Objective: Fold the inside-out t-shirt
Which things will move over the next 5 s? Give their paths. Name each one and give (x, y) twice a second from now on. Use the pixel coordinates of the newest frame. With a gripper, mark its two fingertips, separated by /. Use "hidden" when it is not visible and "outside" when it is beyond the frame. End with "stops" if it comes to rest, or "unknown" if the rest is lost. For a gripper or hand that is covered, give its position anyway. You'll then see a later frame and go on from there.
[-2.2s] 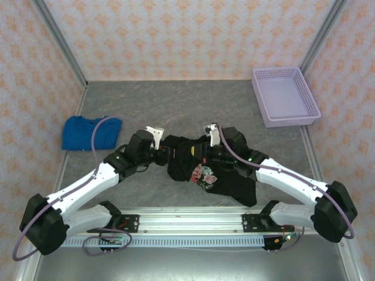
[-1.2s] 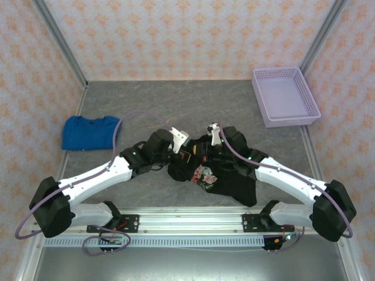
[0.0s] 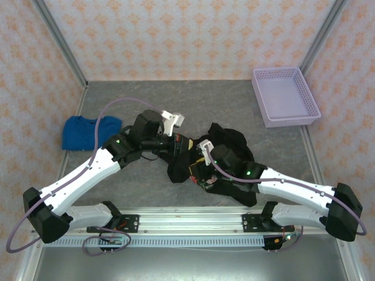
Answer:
robot's left gripper: (192, 144)/(192, 144) (190, 142)/(190, 142) (177, 134)/(177, 134) (181, 135)/(181, 135) (191, 137)/(191, 137) (192, 139)/(192, 139) (189, 136)/(189, 136) (166, 139)/(174, 141) (183, 151)/(190, 153) (188, 142)/(197, 147) (194, 150)/(198, 154)
robot's right gripper: (191, 166)/(197, 162) (195, 159)/(195, 159) (205, 158)/(205, 158) (214, 155)/(216, 155) (200, 157)/(209, 150) (200, 146)/(204, 142) (200, 139)/(200, 139) (191, 126)/(191, 126) (192, 124)/(192, 124) (192, 124)/(192, 124) (196, 122)/(196, 122)

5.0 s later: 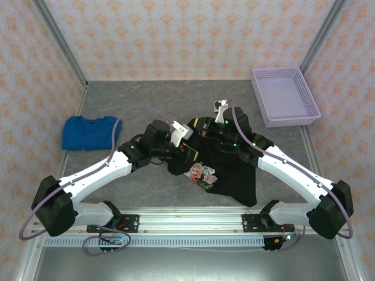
robot's left gripper: (194, 151)/(198, 154) (196, 152)/(196, 152) (198, 158)/(198, 158) (198, 170)/(202, 175) (188, 149)/(194, 150) (181, 130)/(182, 131) (181, 141)/(190, 143) (195, 140)/(203, 142) (199, 139)/(200, 139) (196, 137)/(196, 137) (184, 152)/(184, 152)
robot's right gripper: (196, 122)/(196, 122) (197, 122)/(197, 122) (201, 124)/(201, 124) (207, 127)/(207, 127) (206, 128)/(206, 128) (204, 135)/(204, 135) (202, 131)/(202, 131) (207, 121)/(207, 121) (208, 122)/(208, 122) (210, 123)/(210, 123) (212, 129)/(212, 129)

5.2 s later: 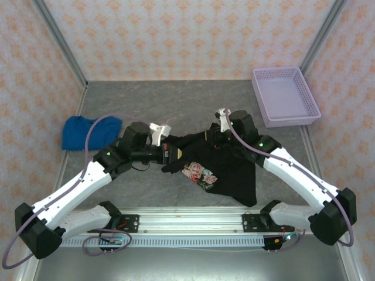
black floral t-shirt: (217, 162) (217, 161) (216, 161) (215, 161) (214, 160) (213, 163) (211, 165) (209, 155) (206, 143) (203, 130) (199, 152)
robot's left gripper: (181, 153)/(181, 153) (180, 146)/(180, 146) (181, 142)/(181, 142) (179, 140)/(179, 140) (177, 138)/(177, 138) (190, 167)/(190, 167) (160, 140)/(173, 140) (162, 142)/(170, 140) (166, 112)/(166, 112) (153, 125)/(153, 125) (149, 148)/(160, 146)
robot's right gripper: (208, 133)/(210, 132) (190, 155)/(200, 147) (178, 159)/(185, 153) (186, 155)/(186, 155) (190, 156)/(190, 156) (205, 144)/(212, 140) (207, 127)/(219, 127) (215, 130)/(219, 130) (235, 91)/(235, 91) (262, 116)/(264, 117) (227, 138)/(238, 138)

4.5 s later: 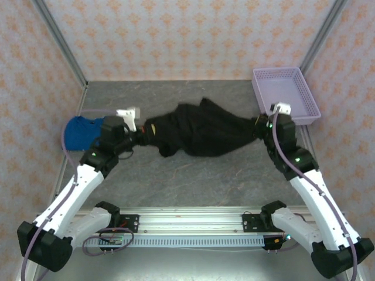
black floral t-shirt: (203, 130) (199, 152) (199, 157) (202, 154) (206, 151) (206, 152) stops
robot's left gripper: (153, 127)/(153, 127) (149, 147)/(160, 146) (147, 154)/(158, 153) (159, 139)/(159, 139) (168, 153)/(172, 153) (171, 156)/(180, 157) (166, 162)/(175, 163) (173, 150)/(185, 154) (192, 150)/(197, 153) (195, 149)/(195, 149) (193, 151)/(193, 151)
robot's right gripper: (262, 118)/(264, 118) (226, 137)/(236, 137) (181, 139)/(192, 136) (198, 126)/(198, 126) (224, 171)/(229, 170) (204, 156)/(215, 153) (204, 153)/(204, 153) (205, 146)/(205, 146) (206, 146)/(207, 146) (208, 153)/(218, 150) (195, 166)/(199, 163)

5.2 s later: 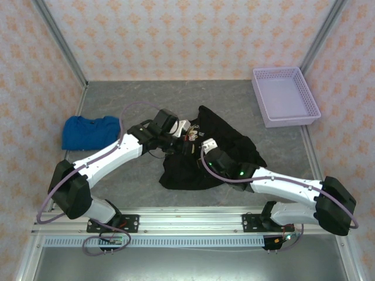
robot's left gripper: (193, 151)/(193, 151) (192, 148)/(192, 148) (184, 139)/(184, 139) (175, 148)/(185, 151) (193, 146)/(193, 146) (192, 143)/(192, 143) (191, 145)/(191, 145) (174, 138)/(176, 138) (173, 146)/(182, 150) (194, 137)/(196, 139) (193, 136)/(193, 136)
robot's right gripper: (201, 159)/(205, 157) (200, 157)/(200, 157) (200, 148)/(200, 148) (201, 137)/(201, 137) (207, 140)/(207, 140) (200, 153)/(208, 150) (199, 149)/(200, 149) (193, 143)/(193, 143) (189, 134)/(189, 134) (192, 131)/(192, 131) (208, 129)/(213, 130)

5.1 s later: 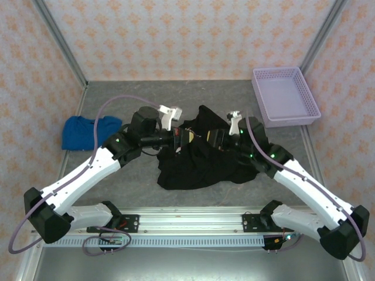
black floral t-shirt: (207, 153) (207, 153) (207, 153) (207, 154) (207, 154) (207, 154) (207, 154) (206, 154) (205, 154) (191, 142) (183, 143)
robot's left gripper: (192, 136)/(192, 136) (191, 142)/(191, 142) (191, 142)/(191, 142) (197, 159)/(200, 161) (196, 159)/(206, 162) (198, 158)/(205, 159) (168, 128)/(168, 128) (155, 135)/(155, 135) (148, 134)/(148, 134) (110, 95)/(110, 95) (103, 118)/(103, 118)
robot's right gripper: (209, 134)/(214, 134) (201, 156)/(209, 153) (210, 150)/(210, 150) (233, 152)/(233, 152) (228, 155)/(228, 155) (228, 156)/(228, 156) (221, 146)/(229, 146) (231, 143)/(243, 143) (241, 136)/(241, 136) (276, 105)/(277, 105) (247, 144)/(247, 144)

